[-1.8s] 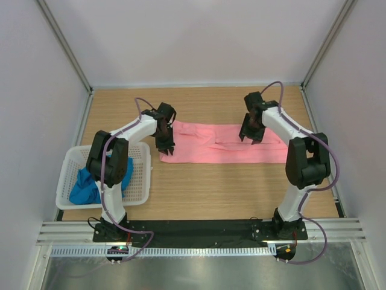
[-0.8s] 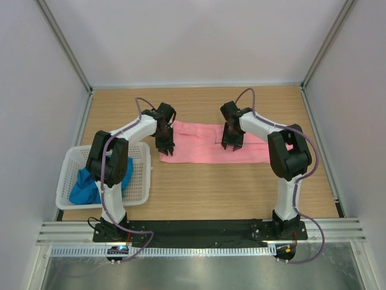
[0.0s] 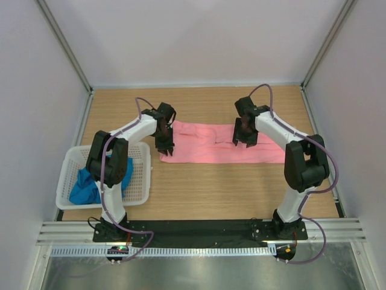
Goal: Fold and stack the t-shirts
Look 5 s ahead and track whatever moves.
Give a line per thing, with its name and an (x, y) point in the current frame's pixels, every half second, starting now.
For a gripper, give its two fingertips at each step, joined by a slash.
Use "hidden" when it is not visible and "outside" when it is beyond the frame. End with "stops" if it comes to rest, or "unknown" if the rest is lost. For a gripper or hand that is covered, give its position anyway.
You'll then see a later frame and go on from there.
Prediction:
robot's right gripper: (236, 145)/(246, 147) (230, 147)/(240, 148) (232, 146)/(242, 148) (236, 133)/(247, 135) (238, 150)/(245, 151) (236, 146)/(244, 148) (240, 135)/(249, 137) (258, 137)/(267, 140) (261, 146)/(270, 149) (265, 136)/(274, 139) (277, 128)/(287, 132)

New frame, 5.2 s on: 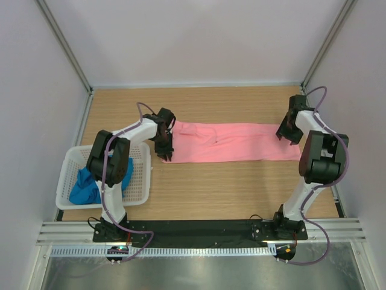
robot's left gripper: (168, 160)/(170, 160) (168, 159)/(170, 159) (168, 153)/(173, 153) (178, 145)/(182, 144) (178, 146)/(183, 144) (176, 145)/(180, 144) (176, 147)/(180, 146) (175, 148)/(179, 147) (168, 150)/(176, 148) (179, 144)/(185, 142) (184, 148)/(191, 146)
robot's right gripper: (281, 140)/(290, 144) (295, 161)/(299, 163) (258, 129)/(269, 134) (220, 129)/(226, 132) (215, 128)/(220, 130) (216, 130)/(216, 130) (219, 122)/(219, 122) (222, 128)/(222, 128) (224, 124)/(232, 126) (252, 136)/(268, 140) (254, 156)/(269, 160)

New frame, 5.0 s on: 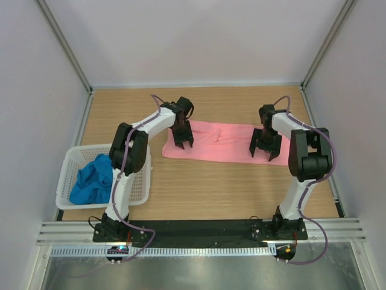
pink t-shirt: (232, 143) (225, 148) (220, 152) (218, 153) (211, 151) (205, 149) stops
robot's left gripper: (184, 148)/(191, 146) (180, 131)/(189, 130) (175, 122)/(187, 121) (193, 121)/(202, 118) (198, 117)/(206, 114) (203, 112)/(211, 109) (193, 98)/(206, 95) (185, 180)/(196, 180) (186, 196)/(199, 194) (192, 201)/(200, 199) (190, 204)/(199, 202)
robot's right gripper: (254, 156)/(269, 160) (235, 174)/(251, 179) (211, 152)/(227, 158) (234, 169)/(252, 171) (225, 182)/(243, 185) (196, 176)/(213, 184) (229, 168)/(245, 175) (236, 190)/(248, 194) (233, 192)/(244, 196) stops

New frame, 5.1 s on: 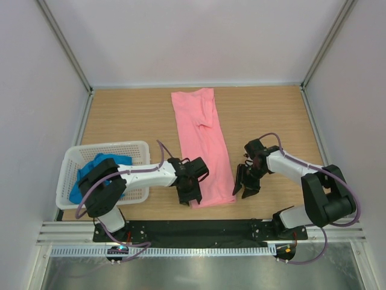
pink t-shirt: (204, 149) (204, 149) (204, 150) (203, 152) (202, 151) (201, 141) (200, 135) (200, 132) stops
robot's left gripper: (190, 204)/(198, 202) (190, 206)/(194, 205) (191, 205)/(192, 205) (184, 209)/(184, 209) (184, 208)/(184, 208) (177, 168)/(177, 168) (180, 149)/(180, 149) (181, 140)/(181, 140) (181, 137)/(181, 137) (172, 129)/(179, 126) (191, 147)/(193, 147)
robot's right gripper: (233, 194)/(242, 197) (232, 195)/(241, 198) (230, 197)/(238, 200) (237, 205)/(237, 205) (233, 205)/(233, 205) (222, 159)/(222, 159) (222, 143)/(222, 143) (219, 136)/(219, 136) (219, 130)/(219, 130) (222, 122)/(230, 126) (221, 142)/(221, 142)

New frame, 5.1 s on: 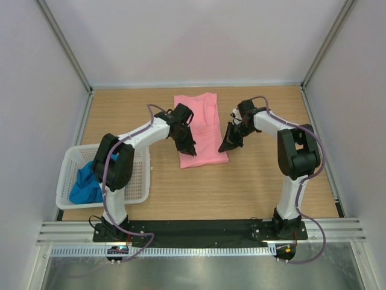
pink t-shirt: (200, 130) (200, 131) (200, 131) (200, 132) (199, 132) (199, 132) (200, 135) (202, 145) (204, 154) stops
robot's left gripper: (194, 154)/(195, 154) (186, 170)/(187, 170) (187, 188)/(189, 187) (189, 160)/(190, 160) (187, 168)/(187, 168) (186, 159)/(189, 158) (184, 167)/(186, 166) (184, 189)/(193, 187) (174, 194)/(181, 190) (178, 199)/(187, 193) (181, 199)/(189, 193)
robot's right gripper: (220, 151)/(220, 151) (224, 167)/(224, 167) (231, 177)/(231, 177) (203, 161)/(203, 161) (218, 165)/(218, 165) (220, 150)/(220, 150) (217, 163)/(219, 164) (224, 186)/(232, 188) (230, 190)/(243, 196) (230, 188)/(239, 193) (231, 187)/(240, 193)

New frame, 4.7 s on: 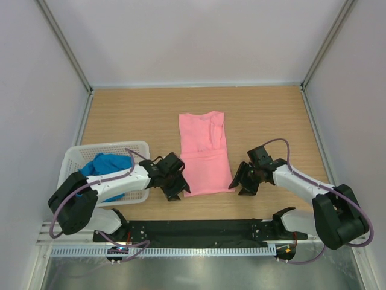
pink t-shirt: (204, 154) (204, 154) (204, 154) (204, 154) (204, 154) (209, 162) (211, 160) (208, 149) (208, 146) (208, 145) (209, 142)
robot's left gripper: (180, 198)/(189, 191) (184, 198)/(189, 194) (188, 194)/(188, 194) (185, 194)/(192, 190) (186, 193)/(190, 191) (189, 196)/(189, 196) (192, 196)/(192, 196) (186, 150)/(186, 150) (190, 133)/(190, 133) (193, 126)/(193, 126) (193, 123)/(196, 121)
robot's right gripper: (230, 187)/(239, 193) (230, 188)/(240, 194) (227, 187)/(236, 194) (228, 185)/(235, 191) (229, 185)/(232, 188) (233, 193)/(233, 193) (238, 198)/(238, 198) (230, 157)/(230, 157) (231, 143)/(231, 143) (231, 136)/(231, 137) (230, 131)/(230, 131)

